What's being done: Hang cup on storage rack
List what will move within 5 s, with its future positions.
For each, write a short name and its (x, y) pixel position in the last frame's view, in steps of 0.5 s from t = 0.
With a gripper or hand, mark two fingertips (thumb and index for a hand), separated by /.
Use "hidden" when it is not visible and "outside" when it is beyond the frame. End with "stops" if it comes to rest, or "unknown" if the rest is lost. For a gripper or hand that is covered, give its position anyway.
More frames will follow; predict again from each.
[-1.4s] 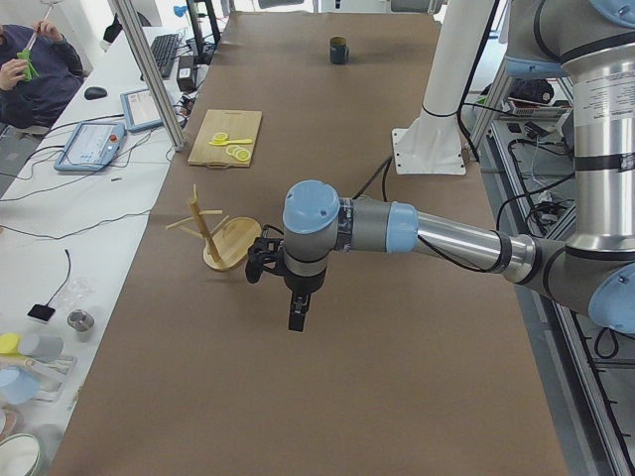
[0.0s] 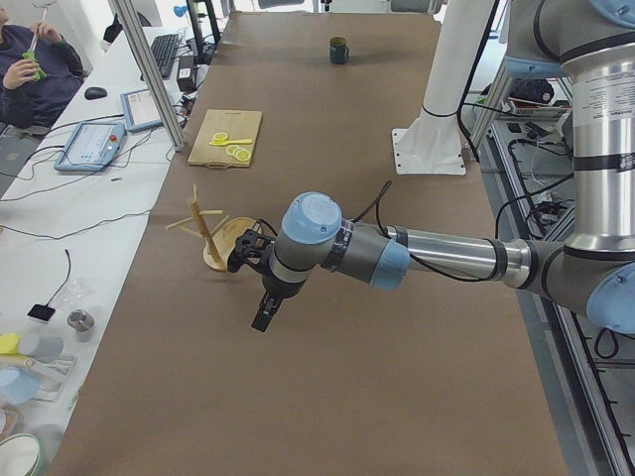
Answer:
dark teal mug: (338, 51) (338, 51) (338, 51) (338, 51) (338, 51) (334, 49) (328, 47) (319, 47) (300, 52) (289, 77) (292, 99)
robot's right gripper: (326, 13)/(322, 6) (327, 30)/(322, 22) (331, 39)/(325, 31) (336, 41)/(330, 34) (336, 45)/(331, 39) (333, 44)/(333, 43) (329, 41)/(328, 41) (316, 39)/(316, 38) (301, 45)/(301, 45) (290, 70)/(291, 69) (296, 93)/(297, 92)

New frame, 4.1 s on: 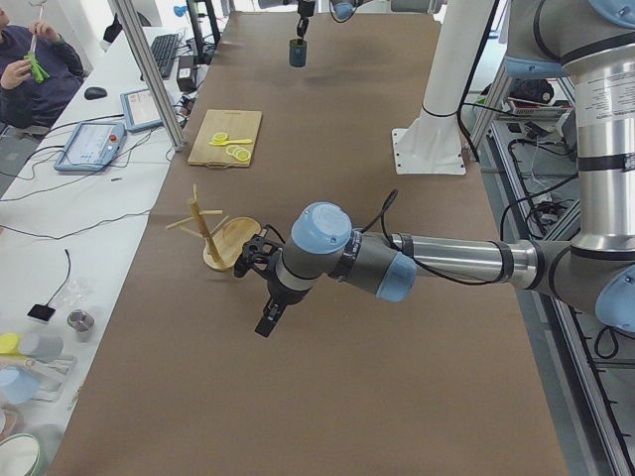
dark teal mug: (298, 53) (287, 81) (293, 102) (302, 121) (310, 140) (313, 143) stops
robot's left gripper: (262, 329)/(280, 296) (266, 328)/(283, 295) (266, 328)/(283, 294) (266, 329)/(283, 295) (267, 332)/(283, 298) (267, 333)/(284, 299) (267, 333)/(284, 299) (266, 321)/(284, 287) (259, 291)/(280, 261) (265, 256)/(284, 229) (268, 233)/(287, 208)
robot's right gripper: (299, 47)/(299, 47) (290, 73)/(290, 73) (299, 96)/(299, 95) (312, 117)/(313, 117) (320, 132)/(320, 132) (322, 135)/(324, 134) (316, 132)/(327, 126) (304, 111)/(318, 103) (292, 87)/(302, 76) (288, 62)/(293, 50) (294, 36)/(295, 25)

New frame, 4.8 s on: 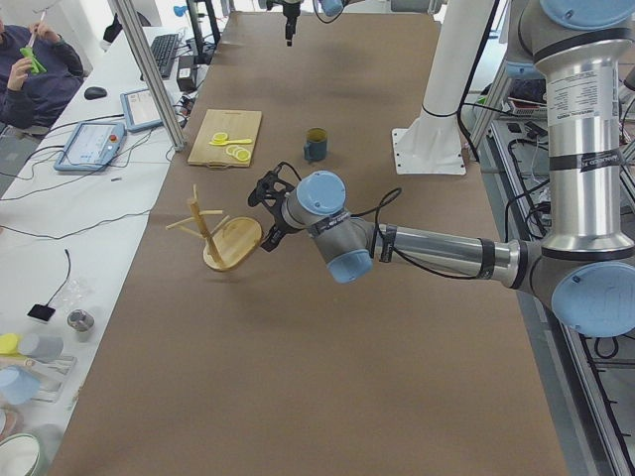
hand on the left: (27, 59)/(33, 62) (29, 60)/(35, 62) (32, 61)/(38, 63) (32, 61)/(40, 64) stops
robot's left gripper: (267, 241)/(286, 215) (268, 223)/(287, 201) (271, 198)/(290, 180) (284, 173)/(302, 159) (286, 166)/(304, 153) (290, 168)/(307, 156) (296, 169)/(313, 158) (300, 168)/(315, 158) stops
robot's right gripper: (290, 47)/(293, 36) (299, 25)/(299, 15) (312, 15)/(311, 6) stops

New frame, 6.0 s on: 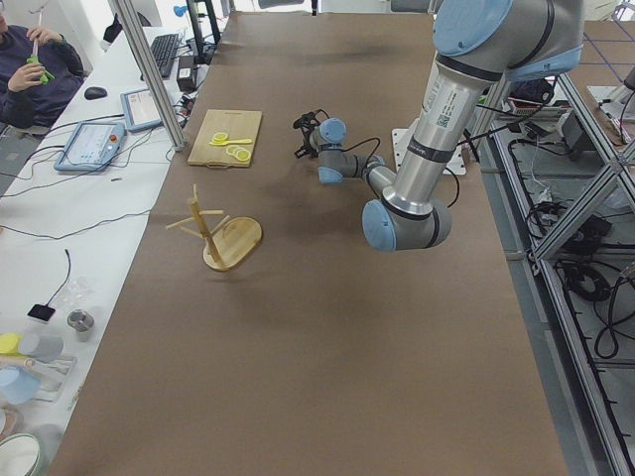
dark teal mug: (316, 145) (317, 141) (317, 137) (316, 133) (316, 130) (308, 124) (292, 116) (276, 108) (245, 105) (227, 123) (212, 144)
hand on the right: (35, 37)/(28, 35) (35, 36)/(28, 35) (36, 35)/(29, 34) (38, 33)/(31, 32) (40, 32)/(34, 30) (41, 30)/(35, 28) stops
robot's left gripper: (298, 155)/(310, 147) (304, 153)/(314, 147) (307, 151)/(316, 145) (311, 150)/(312, 149) (310, 146)/(311, 145) (303, 139)/(304, 138) (298, 133)/(298, 132) (283, 125)/(283, 124) (259, 117)/(258, 116) (241, 126)/(240, 126) (228, 144)/(227, 143)

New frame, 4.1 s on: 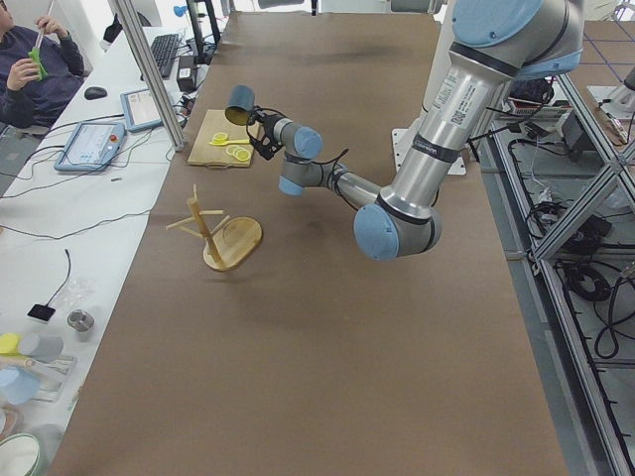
dark teal mug: (240, 105) (225, 126) (210, 147) (197, 158) (193, 166) (195, 173) (196, 179) (199, 185) (204, 189) (208, 192) (208, 193)
robot's left gripper: (255, 117)/(254, 116) (240, 129)/(239, 128) (226, 146)/(225, 146) (214, 157)/(213, 157) (209, 168)/(208, 168) (211, 178)/(210, 178) (212, 178)/(211, 178) (217, 179)/(216, 179) (222, 184)/(221, 184) (224, 188)/(223, 188) (229, 187)/(218, 187)

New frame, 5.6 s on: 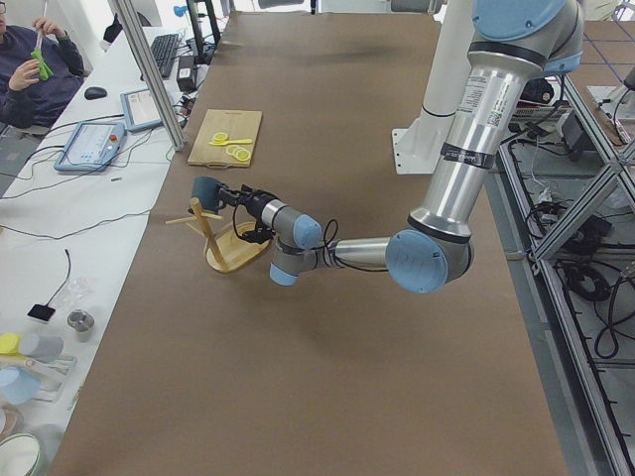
robot's left gripper: (242, 187)/(219, 187) (248, 176)/(226, 175) (258, 165)/(236, 161) (274, 149)/(257, 133) (281, 146)/(275, 122) (283, 161)/(292, 132) (269, 179)/(287, 154) (252, 210)/(276, 192) (225, 240)/(254, 228) (214, 292)/(245, 282) (230, 347)/(258, 328)

